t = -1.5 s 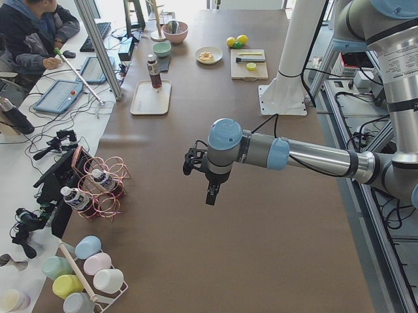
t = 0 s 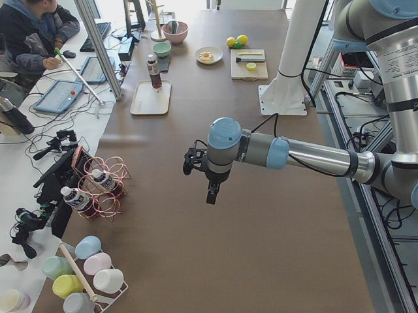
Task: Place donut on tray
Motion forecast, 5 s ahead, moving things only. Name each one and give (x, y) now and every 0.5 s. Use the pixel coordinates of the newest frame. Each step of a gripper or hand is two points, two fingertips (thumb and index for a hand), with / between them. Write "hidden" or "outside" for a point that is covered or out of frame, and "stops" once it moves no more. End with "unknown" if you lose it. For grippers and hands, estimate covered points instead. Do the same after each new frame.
white round plate: (209, 55) (209, 55) (209, 55) (209, 55) (209, 55) (209, 56) (207, 56) (205, 56) (203, 59) (203, 65) (204, 71)
golden glazed donut: (206, 57) (206, 57) (206, 57) (206, 57) (206, 57) (206, 57) (204, 58) (202, 58) (201, 61) (200, 63) hidden
robot's left gripper: (211, 201)/(216, 179) (211, 201)/(216, 179) (212, 201)/(216, 179) (212, 202)/(217, 180) (212, 201)/(217, 180) (212, 201)/(216, 179) (212, 200)/(216, 179) (212, 200)/(216, 179) (208, 169)/(211, 149) (204, 118)/(206, 101) (209, 96)/(209, 82)
robot's right gripper: (216, 6)/(215, 0) (216, 6)/(215, 1) (215, 11)/(213, 6) (211, 26)/(210, 21) (207, 41)/(207, 36) (206, 46)/(207, 41) (207, 46)/(207, 45) (207, 46)/(207, 46) (204, 49)/(204, 49) (207, 59)/(207, 58) (210, 64)/(210, 64)

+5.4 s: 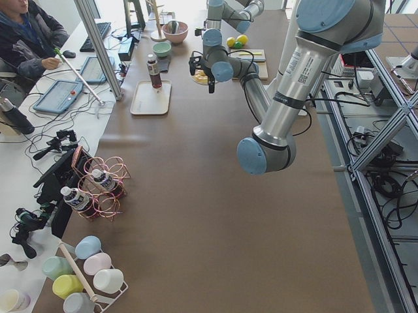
white round plate: (206, 75) (207, 75) (208, 75) (208, 77) (196, 81) (183, 86) (171, 91) (159, 96) (150, 100) stops
golden glazed donut: (203, 76) (204, 77) (205, 77) (205, 78) (193, 83) (181, 89) (169, 94) (157, 99) (148, 102) stops
human hand on the left: (57, 59)/(59, 61) (57, 58)/(59, 61) (57, 58)/(59, 61) (57, 58)/(59, 61) (54, 57)/(56, 60) (51, 55)/(53, 58) (43, 42)/(45, 43) (32, 22)/(34, 19) (23, 7)/(25, 1) outside outside
robot's left gripper: (211, 93)/(210, 80) (212, 92)/(211, 80) (213, 90)/(212, 82) (213, 87)/(213, 86) (209, 88)/(209, 88) (193, 95)/(193, 95) (172, 103)/(172, 102) (161, 105)/(160, 104) (160, 108)/(160, 108) (160, 109)/(160, 108) (162, 111)/(158, 104)
robot's right gripper: (211, 66)/(212, 65) (213, 66)/(214, 65) (216, 66)/(216, 66) (217, 66)/(217, 66) (218, 66)/(219, 64) (214, 59)/(217, 55) (212, 50)/(215, 46) (211, 40)/(211, 34) (212, 25)/(209, 20) (211, 19)/(209, 14) (211, 18)/(208, 13)

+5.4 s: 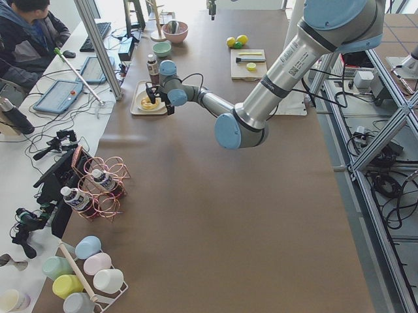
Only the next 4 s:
human hand on the left: outside outside outside outside outside (43, 48)/(45, 52) (48, 48)/(51, 52) (53, 48)/(57, 52) (56, 48)/(60, 52)
robot's left gripper: (169, 115)/(163, 102) (177, 122)/(175, 109) (179, 146)/(185, 132) (186, 181)/(196, 164) (193, 195)/(203, 177) (194, 200)/(203, 182) (193, 201)/(202, 183) stops
robot's right gripper: (211, 18)/(208, 12) (212, 17)/(209, 12) (213, 16)/(210, 11) (213, 16)/(210, 10) (213, 13)/(211, 7) (215, 10)/(213, 4) stops

